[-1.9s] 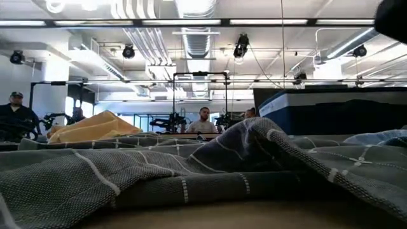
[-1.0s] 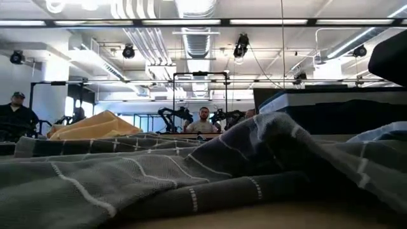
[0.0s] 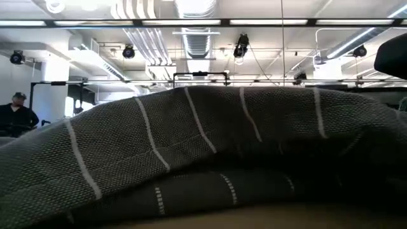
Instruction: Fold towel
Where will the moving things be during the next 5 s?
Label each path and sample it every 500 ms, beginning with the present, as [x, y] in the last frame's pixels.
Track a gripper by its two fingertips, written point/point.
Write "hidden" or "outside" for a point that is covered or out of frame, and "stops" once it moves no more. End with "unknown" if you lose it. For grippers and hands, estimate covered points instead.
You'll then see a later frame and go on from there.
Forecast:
gray checked towel: [210, 153] [210, 149] [205, 104] [203, 106] [205, 128] [206, 154] [207, 163] stops
left gripper: outside outside outside outside outside [23, 132]/[29, 130] [77, 111]/[82, 109] [117, 112]/[122, 110] [111, 135]/[118, 133] [107, 123]/[113, 122] [112, 104]/[117, 102]
right gripper: outside outside outside outside outside [293, 122]/[289, 120] [254, 123]/[250, 120] [234, 136]/[226, 133] [245, 153]/[234, 150] [244, 146]/[235, 144] [244, 132]/[237, 129]

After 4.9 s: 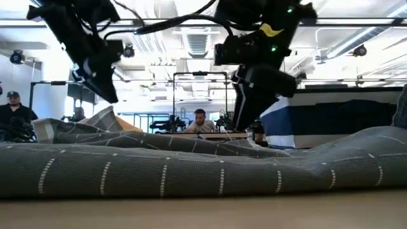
gray checked towel: [205, 163] [208, 163] [211, 163] [213, 163] [213, 163] [208, 161] [207, 160] [205, 158] [203, 158] stops
left gripper: [113, 103]/[118, 101] [108, 108]/[114, 106] [104, 114]/[109, 111] [97, 123]/[105, 120] [89, 144]/[101, 138] [93, 144]/[99, 141] [77, 138]/[83, 135] [55, 134]/[61, 132] [47, 134]/[53, 131] [47, 133]/[54, 131] [46, 127]/[53, 124]
right gripper: [240, 132]/[233, 129] [257, 131]/[249, 129] [273, 131]/[265, 129] [296, 134]/[286, 131] [323, 152]/[310, 147] [327, 155]/[319, 152] [320, 153]/[315, 150] [307, 141]/[300, 139] [300, 143]/[288, 139] [302, 150]/[293, 146] [298, 134]/[294, 131]

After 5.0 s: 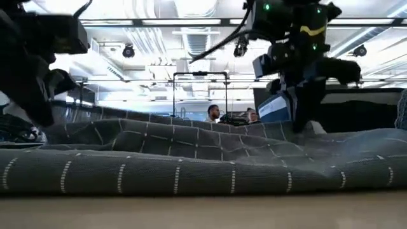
gray checked towel: [203, 155] [193, 142] [198, 122] [203, 120] [203, 161] [203, 169] [204, 171] [208, 178] [210, 181] [210, 172] [210, 172]
left gripper: [46, 127]/[53, 124] [14, 57]/[20, 54] outside outside outside [64, 107]/[74, 104] [137, 123]/[144, 121] [131, 136]/[137, 134] [133, 132]/[138, 129] [118, 131]/[122, 129] [44, 155]/[57, 151]
right gripper: [298, 134]/[294, 131] [316, 110]/[312, 108] [364, 57]/[359, 54] [370, 20]/[363, 16] [355, 89]/[346, 85] [312, 115]/[304, 112] [248, 123]/[240, 120] [242, 133]/[237, 131] [243, 145]/[236, 143] [235, 134]/[230, 131] [262, 153]/[252, 150]

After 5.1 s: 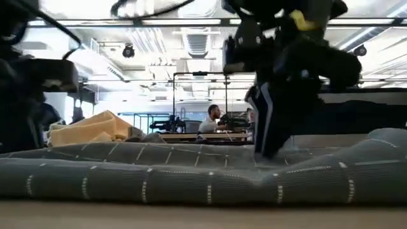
gray checked towel: [210, 173] [208, 180] [207, 184] [207, 184] [207, 184] [208, 184] [207, 183] [210, 184] [213, 184] [209, 183] [207, 183]
left gripper: [27, 160]/[42, 156] [36, 124]/[47, 121] [41, 123]/[55, 120] [42, 159]/[57, 156] [37, 159]/[49, 156] [36, 159]/[48, 156] [36, 159]/[48, 156] [37, 155]/[47, 152] [40, 145]/[46, 143] [39, 142]/[48, 140] [38, 147]/[51, 145]
right gripper: [270, 159]/[258, 155] [266, 128]/[258, 125] [276, 118]/[268, 116] [292, 151]/[284, 147] [305, 152]/[293, 148] [343, 154]/[328, 150] [346, 147]/[328, 144] [350, 147]/[339, 143] [350, 150]/[344, 147] [339, 149]/[332, 147] [329, 155]/[319, 152]

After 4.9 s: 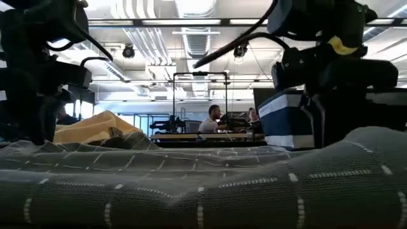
left gripper: [38, 146]/[51, 144] [36, 151]/[51, 147] [29, 151]/[42, 147] [19, 146]/[33, 144] [23, 146]/[43, 144] [21, 150]/[36, 152] [20, 155]/[30, 155] [12, 152]/[19, 151] [17, 153]/[22, 151] [22, 146]/[28, 144] [15, 135]/[20, 134]
right gripper: [329, 155]/[319, 152] [329, 155]/[320, 152] [330, 155]/[320, 153] [332, 156]/[321, 153] [332, 156]/[321, 153] [332, 156]/[321, 153] [332, 156]/[322, 153] [333, 156]/[322, 153] [333, 156]/[322, 153] [340, 146]/[328, 143] [342, 127]/[332, 125]

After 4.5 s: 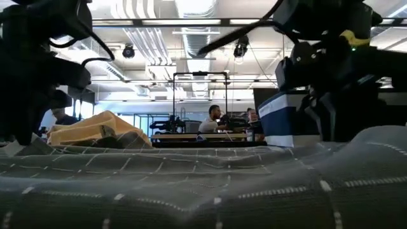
gray checked towel: [211, 185] [212, 180] [212, 174] [213, 169] [209, 137] [205, 116] [203, 114] [203, 114] [197, 153] [200, 149] [200, 149]
left gripper: [22, 146]/[28, 144] [15, 135]/[20, 134] [7, 125]/[12, 123] [0, 115]/[4, 113] outside outside outside outside [43, 27]/[51, 24] [74, 93]/[79, 90] [94, 108]/[99, 106]
right gripper: [340, 146]/[328, 143] [342, 127]/[332, 125] [344, 109]/[337, 106] [347, 91]/[341, 88] outside outside outside outside [300, 50]/[295, 47] [286, 102]/[282, 101] [284, 122]/[280, 120]

